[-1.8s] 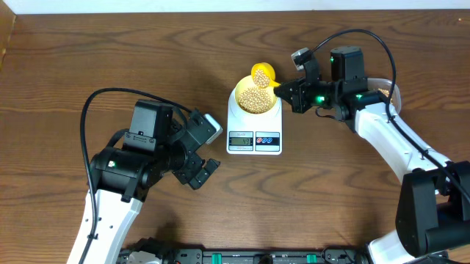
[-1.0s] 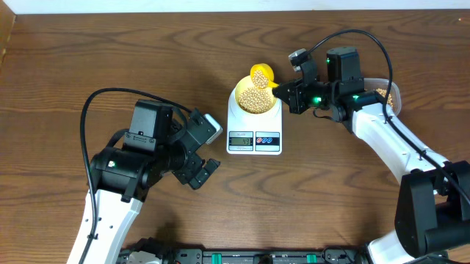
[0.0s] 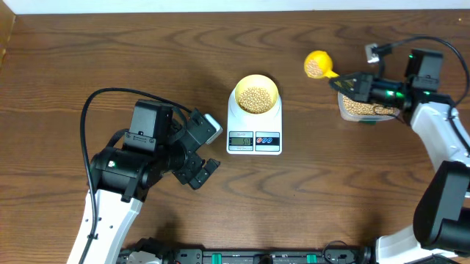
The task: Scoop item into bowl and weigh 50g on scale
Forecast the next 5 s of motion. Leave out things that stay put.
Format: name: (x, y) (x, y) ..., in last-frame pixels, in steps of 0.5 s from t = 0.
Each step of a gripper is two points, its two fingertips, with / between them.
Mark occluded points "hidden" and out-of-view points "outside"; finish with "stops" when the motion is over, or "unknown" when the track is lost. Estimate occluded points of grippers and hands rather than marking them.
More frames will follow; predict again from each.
yellow measuring scoop: (326, 70) (347, 82) (368, 95) (385, 91) (384, 88) (346, 84) (299, 80) (268, 81) (261, 91) stops
robot's right gripper: (332, 82)/(332, 82) (367, 99)/(367, 99) (374, 105)/(374, 105) (388, 102)/(388, 102) (382, 104)/(382, 104) (347, 75)/(347, 75) (289, 81)/(289, 81) (275, 93)/(275, 93) (267, 100)/(267, 100) (268, 104)/(268, 104) (262, 105)/(262, 105)

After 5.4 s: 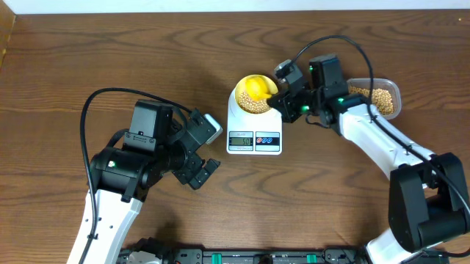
yellow measuring scoop: (264, 91) (314, 84) (371, 88) hidden (347, 150) (332, 170) (322, 183) (318, 180) (310, 177) (304, 175) (304, 175)
robot's right gripper: (269, 101)/(269, 101) (315, 91)/(315, 91) (380, 106)/(380, 106) (393, 106)/(393, 106) (363, 132)/(363, 132) (328, 179)/(328, 179) (312, 192)/(330, 202) (316, 157)/(344, 170) (318, 151)/(345, 165) (319, 150)/(346, 164) (324, 133)/(355, 134)

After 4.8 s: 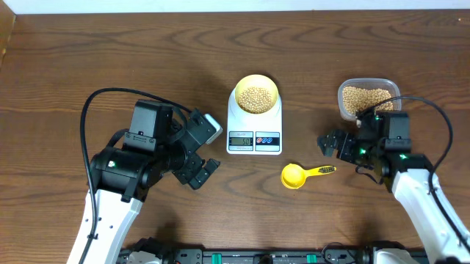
robot's right gripper: (319, 138)/(347, 146) (333, 144)/(370, 138) (353, 169)/(397, 164) (359, 182)/(405, 178) (354, 166)/(398, 162) (351, 149)/(392, 147) (350, 148)/(390, 146) (347, 148)/(389, 144) stops

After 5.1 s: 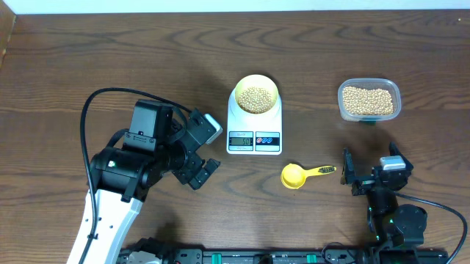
robot's left gripper: (191, 136)/(217, 164) (191, 136)/(217, 164) (191, 136)/(217, 164) (191, 136)/(217, 164) (191, 136)/(217, 164) (189, 143)/(216, 171) (163, 182)/(195, 208) (138, 201)/(177, 227) (120, 206)/(165, 220) (111, 232)/(161, 242) (112, 223)/(164, 235)

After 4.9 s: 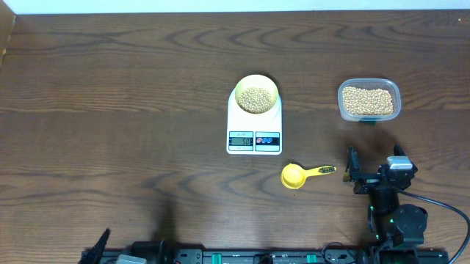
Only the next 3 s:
robot's left gripper: (111, 231)/(162, 241) (123, 168)/(170, 176) (132, 152)/(172, 153) (136, 150)/(174, 150) stops

